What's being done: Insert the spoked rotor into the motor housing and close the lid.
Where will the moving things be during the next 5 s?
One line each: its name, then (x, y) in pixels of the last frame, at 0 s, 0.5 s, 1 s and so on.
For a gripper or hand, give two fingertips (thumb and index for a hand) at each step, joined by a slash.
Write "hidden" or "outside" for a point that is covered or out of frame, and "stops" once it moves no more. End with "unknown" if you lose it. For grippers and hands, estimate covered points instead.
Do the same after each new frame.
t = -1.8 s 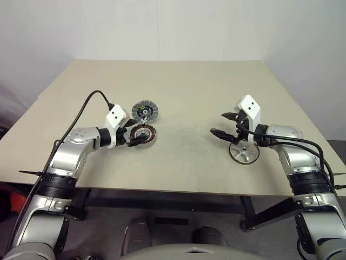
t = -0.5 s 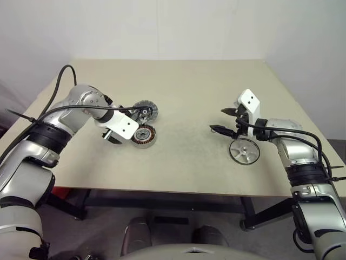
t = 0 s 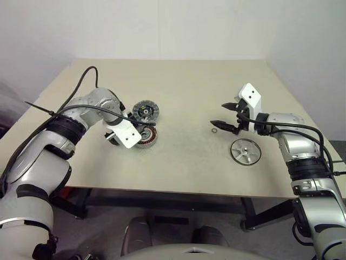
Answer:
motor housing with copper coils: (144, 136) (145, 136) (146, 136) (148, 136) (150, 135) (170, 135) (189, 137) (193, 140) (195, 141) (194, 144) (191, 143)
round motor lid with circuit board: (146, 112) (148, 111) (149, 111) (151, 112) (153, 111) (174, 110) (194, 112) (200, 116) (203, 118) (197, 118) (193, 118)
silver spoked rotor: (245, 152) (248, 153) (248, 153) (249, 153) (252, 154) (254, 155) (255, 155) (255, 155) (255, 155) (254, 155) (250, 153)
small metal washer: (214, 131) (216, 131) (217, 131) (218, 131) (221, 132) (223, 132) (224, 132) (224, 132) (224, 132) (222, 132) (219, 131)
left gripper: (125, 147)/(144, 125) (131, 146)/(148, 125) (133, 148)/(148, 126) (141, 146)/(151, 129) (144, 145)/(154, 129) (164, 145)/(174, 128) (182, 147)/(192, 130) (184, 150)/(197, 131) (185, 148)/(199, 126) (183, 138)/(195, 116) (153, 93)/(147, 74)
right gripper: (210, 121)/(221, 106) (210, 121)/(221, 106) (209, 120)/(221, 104) (208, 119)/(220, 103) (209, 118)/(221, 102) (209, 117)/(222, 101) (213, 115)/(227, 100) (214, 114)/(229, 99) (214, 114)/(228, 98) (214, 113)/(228, 98) (216, 117)/(231, 102)

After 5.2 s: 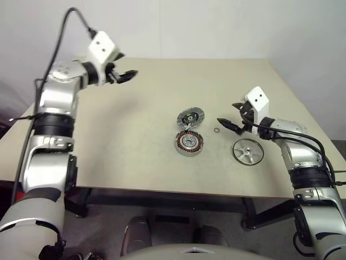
silver spoked rotor: (248, 152) (249, 152) (249, 152) (247, 151) (246, 151) (240, 144) (239, 124) (248, 120) stops
left gripper: (138, 71)/(125, 55) (138, 103)/(124, 92) (145, 109)/(132, 97) (148, 112)/(135, 100) (145, 112)/(132, 100) (143, 112)/(131, 101) stops
right gripper: (217, 119)/(232, 105) (227, 121)/(243, 110) (253, 139)/(267, 131) (256, 153)/(261, 152) (250, 153)/(252, 154) (240, 147)/(243, 149) (238, 126)/(240, 129) (247, 122)/(249, 125) (252, 121)/(254, 122) (238, 106)/(247, 106) (219, 124)/(228, 119)

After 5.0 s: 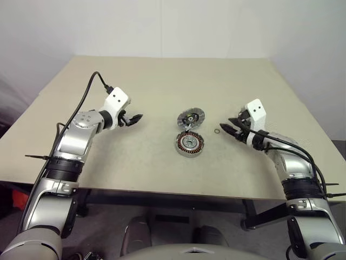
small metal washer: (217, 131) hidden (217, 131) (218, 131) (175, 102) (164, 95) stops
right gripper: (220, 124)/(228, 119) (212, 129)/(220, 124) (213, 134)/(221, 128) (215, 133)/(221, 129) (218, 132)/(221, 130) (219, 131)/(221, 130) (220, 131)/(221, 130) (220, 131)/(222, 129) (221, 129)/(223, 128) (222, 127)/(225, 125) (222, 129)/(228, 124)

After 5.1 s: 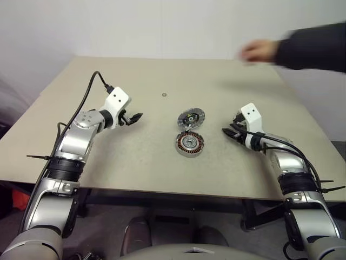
small metal washer: (164, 95) (164, 95) (210, 126) (220, 140) (219, 140) (218, 139) (218, 138) (201, 131) (189, 141) stops
right gripper: (222, 129)/(229, 124) (228, 129)/(236, 125) (227, 132)/(236, 127) (225, 136)/(233, 131) (216, 141)/(223, 136) (215, 140)/(221, 135) (216, 139)/(220, 135) (199, 133)/(203, 129) (187, 142)/(190, 139) (184, 145)/(194, 134) (186, 141)/(194, 133)
human hand: (244, 61)/(238, 57) (167, 97)/(163, 95) (261, 119)/(253, 115) (342, 121)/(334, 115) outside outside outside outside outside outside outside

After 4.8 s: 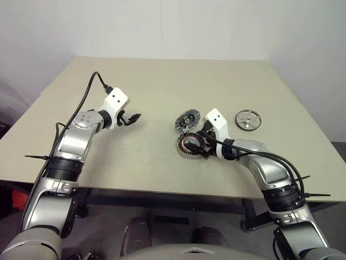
right gripper: (184, 144)/(196, 132) (190, 137)/(191, 135) (188, 136)/(190, 135) (187, 136)/(189, 134) (185, 143)/(187, 141) (189, 140)/(190, 139) (186, 136)/(187, 135) (188, 140)/(190, 138) (184, 142)/(185, 141) (186, 135)/(188, 134) (189, 134)/(191, 132)

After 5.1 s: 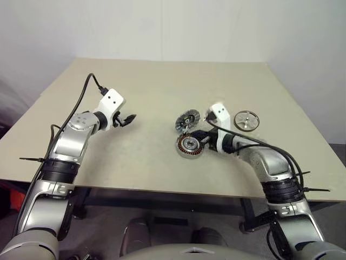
silver spoked rotor: (247, 121) (245, 121) (245, 121) (244, 121) (245, 121) (245, 121) (247, 121) (246, 121) (246, 121) (242, 116) (238, 110)
right gripper: (190, 134)/(191, 132) (185, 142)/(187, 141) (192, 131)/(194, 129) (185, 142)/(187, 140) (191, 131)/(193, 130) (187, 140)/(188, 139) (209, 126)/(210, 125) (249, 112)/(253, 109) (255, 116)/(259, 122) (241, 116)/(243, 119) (237, 114)/(238, 117)

